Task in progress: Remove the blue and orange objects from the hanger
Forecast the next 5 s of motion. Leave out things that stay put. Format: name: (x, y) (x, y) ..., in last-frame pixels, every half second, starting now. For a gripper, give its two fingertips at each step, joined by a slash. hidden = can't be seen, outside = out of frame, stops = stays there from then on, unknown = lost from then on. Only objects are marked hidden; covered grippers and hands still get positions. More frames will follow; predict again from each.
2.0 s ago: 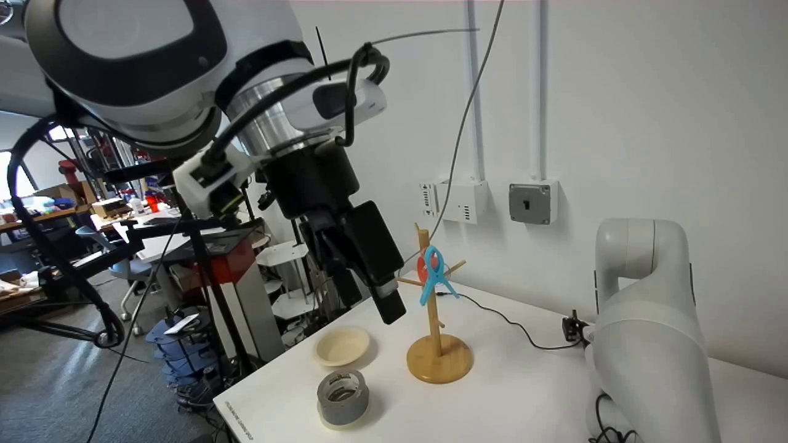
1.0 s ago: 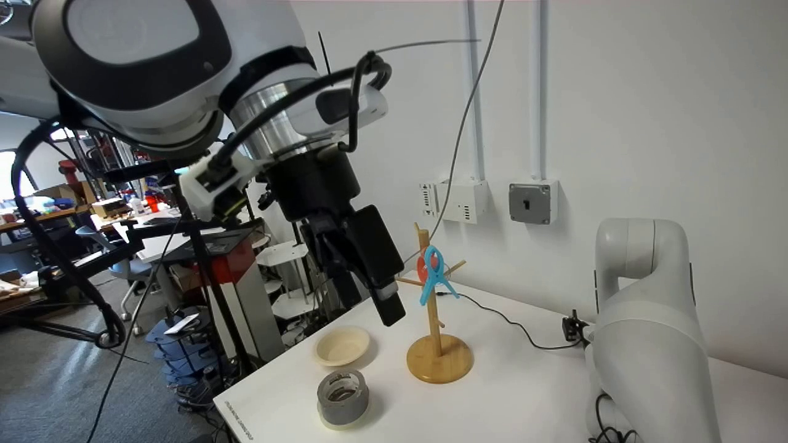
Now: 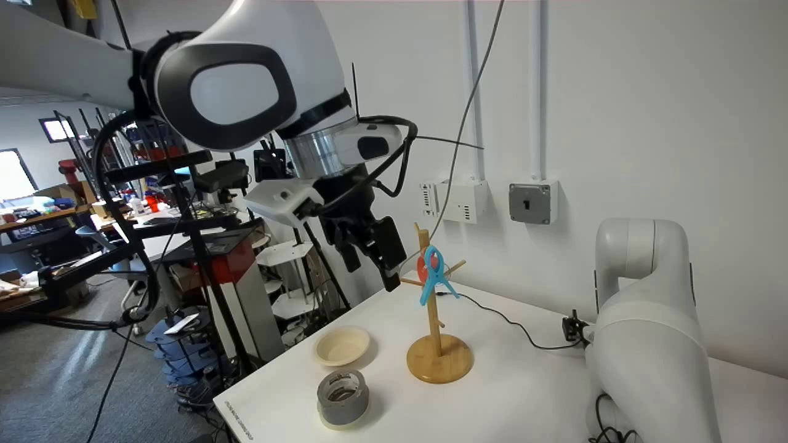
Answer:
gripper: (394, 287)/(358, 271) (394, 280)/(360, 262) (393, 282)/(359, 264) (394, 278)/(366, 262) (404, 273)/(378, 257) (418, 280)/(394, 265) (429, 289)/(406, 276) (440, 291)/(417, 279) (445, 293)/(421, 281) (447, 301)/(423, 288) (449, 307)/(425, 295)

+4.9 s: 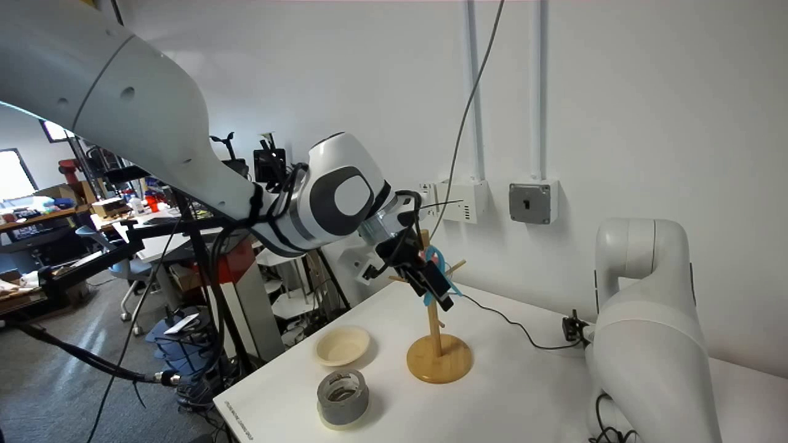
blue plastic clip: (437, 276) (438, 276) (438, 276) (440, 275) (446, 272) (451, 268) (456, 264) (460, 254) (459, 258) (445, 302) (418, 339)
gripper: (449, 306)/(425, 294) (448, 303)/(424, 291) (448, 304)/(425, 292) (458, 310)/(435, 298) (458, 310)/(447, 304) (456, 309)/(450, 306) (460, 306)/(453, 303) (468, 293)/(462, 290) (466, 292)/(460, 288) (448, 341)/(443, 335) (408, 387)/(405, 379)

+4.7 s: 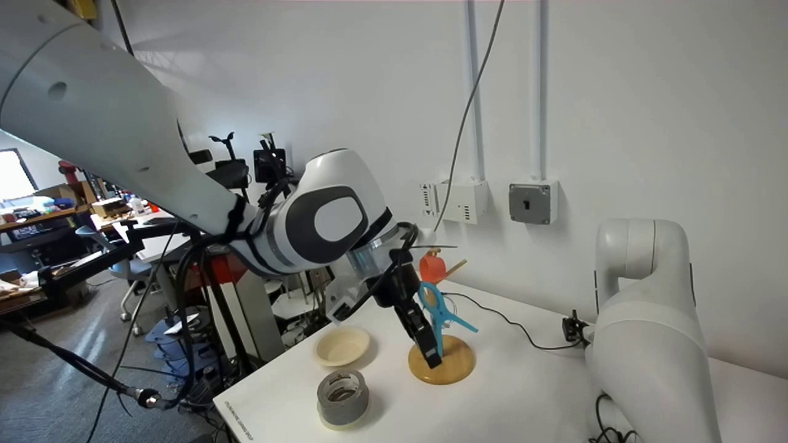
blue plastic clip: (441, 316) (410, 345) (398, 359) (404, 382) (412, 402) (420, 422) stops
gripper: (437, 363)/(432, 357) (392, 391)/(389, 382) (381, 399)/(378, 391) (388, 427)/(384, 420) outside/(385, 441) outside/(383, 439) outside/(385, 419) (431, 387)/(406, 367) (446, 330)/(416, 317) (443, 296)/(413, 285) (443, 297)/(412, 286)

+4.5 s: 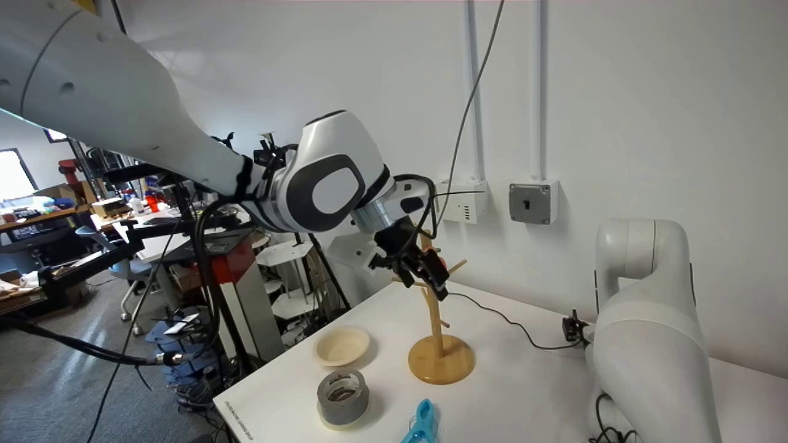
gripper: (443, 297)/(413, 286) (443, 297)/(412, 286) (450, 286)/(420, 280) (450, 279)/(420, 274) (450, 285)/(420, 279) (450, 285)/(425, 279) (447, 288)/(432, 284) (451, 283)/(425, 277) (451, 279)/(437, 275) (446, 276)/(444, 275) (454, 276)/(452, 275)

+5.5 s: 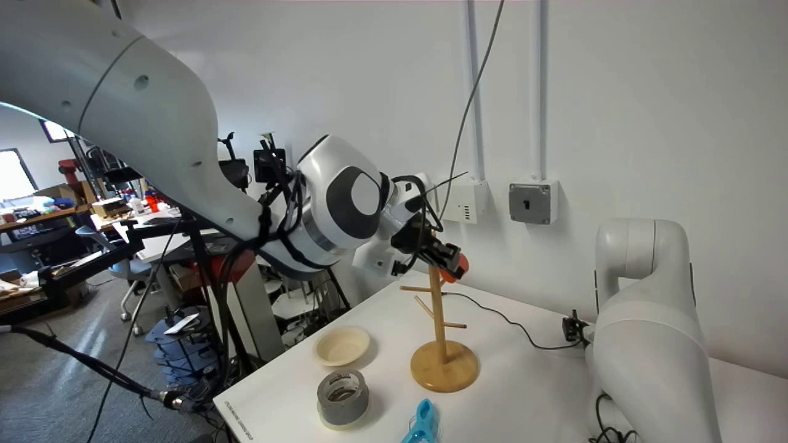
small orange cup: (454, 267) (456, 264) (459, 264) (463, 268) (466, 268) (468, 267) (483, 271) (487, 289) (481, 316) (471, 348) (456, 385)
gripper: (460, 275)/(458, 274) (462, 271)/(460, 271) (464, 273)/(462, 272) (467, 276)/(465, 276) (468, 278)/(467, 277) (471, 277)/(470, 277) (477, 279)/(475, 278) (512, 291)/(511, 291) (488, 326)/(486, 325) (472, 363)/(470, 362) (456, 402)/(455, 400)

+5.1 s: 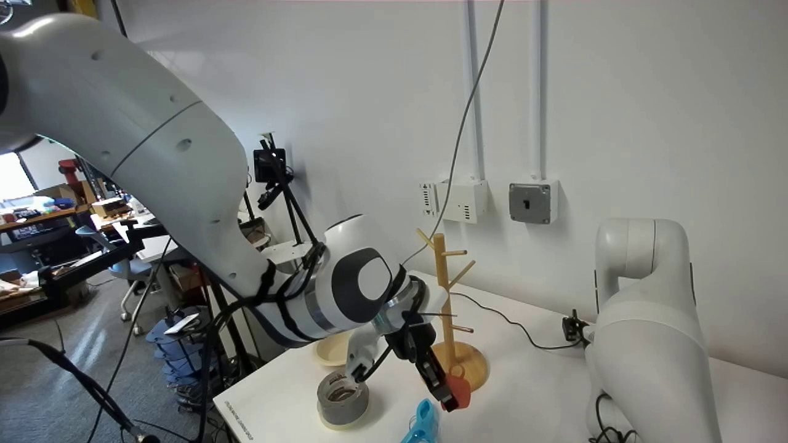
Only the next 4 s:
small orange cup: (454, 390) (435, 409) (423, 411) (419, 408) (418, 418) (417, 424) stops
gripper: (453, 406)/(452, 405) (430, 426)/(429, 423) (418, 425)/(417, 423) (414, 423)/(414, 420) (411, 435)/(408, 411) (420, 441)/(412, 398) (440, 411)/(423, 375) (458, 346)/(435, 320) (457, 303)/(432, 283)

